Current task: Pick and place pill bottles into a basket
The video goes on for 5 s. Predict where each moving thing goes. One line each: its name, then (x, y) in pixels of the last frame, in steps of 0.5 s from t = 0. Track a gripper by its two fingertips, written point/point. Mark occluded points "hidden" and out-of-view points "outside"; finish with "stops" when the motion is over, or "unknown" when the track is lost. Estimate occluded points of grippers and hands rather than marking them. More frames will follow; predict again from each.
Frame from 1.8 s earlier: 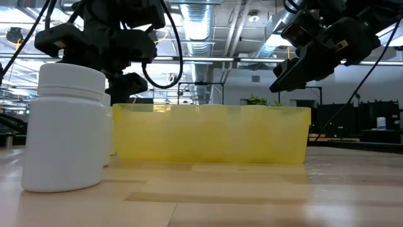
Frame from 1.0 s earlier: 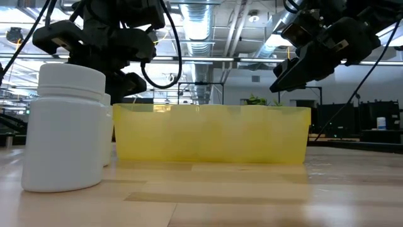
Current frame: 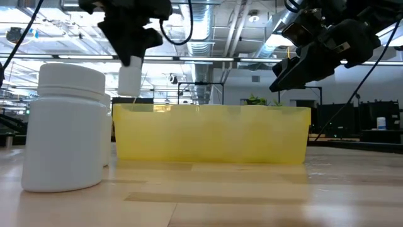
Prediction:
white pill bottle: (130, 76) (156, 91) (164, 88) (157, 85) (158, 88) (163, 98) (164, 110) (164, 119) (165, 124) (165, 128) (165, 128)
robot's left gripper: (138, 71)/(128, 67) (163, 83)/(153, 80) (171, 80)/(161, 76) (165, 78)/(154, 73) (167, 84)/(155, 79) (175, 91)/(163, 87) (174, 102)/(162, 98) (172, 111)/(160, 108) (175, 117)/(162, 115) stops

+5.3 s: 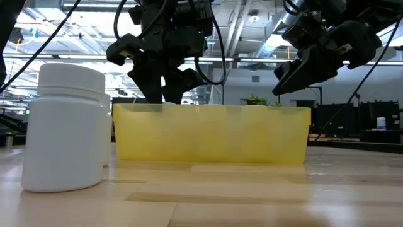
robot's left gripper: (175, 116)/(161, 113) (176, 118)/(160, 114) (176, 118)/(161, 114) (176, 117)/(161, 114) (178, 117)/(163, 113) (177, 116)/(162, 112) (177, 116)/(162, 113) (177, 119)/(155, 115) (177, 118)/(154, 113) (157, 86)/(132, 75) (116, 55)/(84, 37)

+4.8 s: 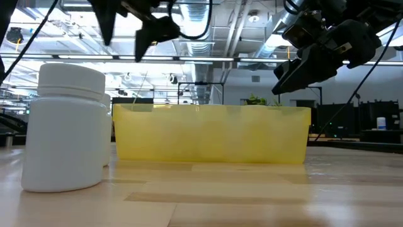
robot's left gripper: (137, 62)/(109, 48) (88, 50)/(49, 32) (57, 44)/outside (101, 35)/(52, 20) (143, 22)/(103, 10) (137, 47)/(90, 40) (133, 58)/(79, 51) (127, 74)/(72, 66) (121, 88)/(64, 81) (122, 99)/(64, 93) (119, 116)/(61, 111)
robot's right gripper: (281, 89)/(273, 92) (291, 84)/(280, 87) (300, 41)/(284, 47) (302, 46)/(287, 54) (305, 55)/(290, 61) (307, 58)/(292, 64) (310, 61)/(294, 67) (312, 64)/(296, 70) stops

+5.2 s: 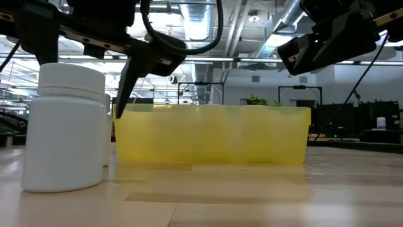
white pill bottle: (91, 130) (91, 130) hidden hidden hidden (147, 68) (148, 87) (151, 99) (153, 108) (151, 111) (149, 111)
robot's left gripper: (118, 119)/(59, 113) (116, 119)/(68, 114) (109, 117)/(73, 113) (107, 98)/(73, 93) (146, 56)/(122, 53) (163, 57)/(142, 54) (159, 78)/(139, 76) (164, 90)/(143, 88) (167, 98)/(147, 96) stops
robot's right gripper: (313, 65)/(297, 71) (313, 65)/(297, 71) (313, 65)/(297, 70) (312, 64)/(296, 70) (310, 62)/(295, 68) (308, 58)/(292, 64) (310, 61)/(294, 67) (309, 61)/(294, 67) (303, 64)/(288, 69) stops

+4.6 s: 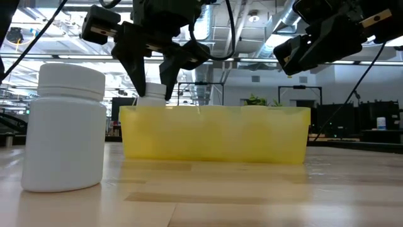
white pill bottle: (150, 112) (149, 111) (149, 110) (149, 110) (149, 118) (150, 129) stops
robot's left gripper: (167, 99)/(145, 97) (166, 99)/(143, 96) (166, 99)/(143, 95) (166, 98)/(143, 95) (165, 105)/(137, 102) (163, 100)/(136, 96) (122, 55)/(91, 50) (69, 34)/(22, 24) outside outside (162, 15)/outside
robot's right gripper: (300, 65)/(286, 70) (300, 65)/(286, 70) (300, 65)/(286, 70) (300, 65)/(286, 70) (300, 65)/(286, 70) (300, 65)/(286, 70) (298, 62)/(284, 68) (295, 57)/(283, 65) (319, 43)/(301, 51) (356, 32)/(329, 38) (392, 19)/(356, 29)

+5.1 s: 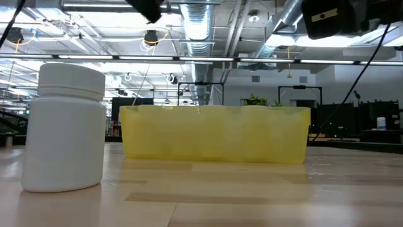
white pill bottle: (65, 128) (65, 128) (65, 128) (65, 128) (65, 128) (65, 128) (65, 128) (65, 128) (67, 128) (84, 107) (113, 65)
robot's left gripper: (160, 16)/outside (139, 27)/outside (127, 14)/outside (119, 46)/(37, 26) (118, 67)/(41, 56) (113, 75)/(30, 65) (117, 95)/(28, 90) (118, 99)/(37, 97) (102, 99)/(43, 96) (106, 94)/(53, 91) (142, 44)/(114, 35)
robot's right gripper: outside/(365, 27) outside/(370, 24) outside/(369, 24) outside/(374, 23) outside/(375, 24) outside/(374, 24) outside/(375, 24) outside/(374, 24) outside/(374, 23) outside/(374, 23) outside/(373, 20)

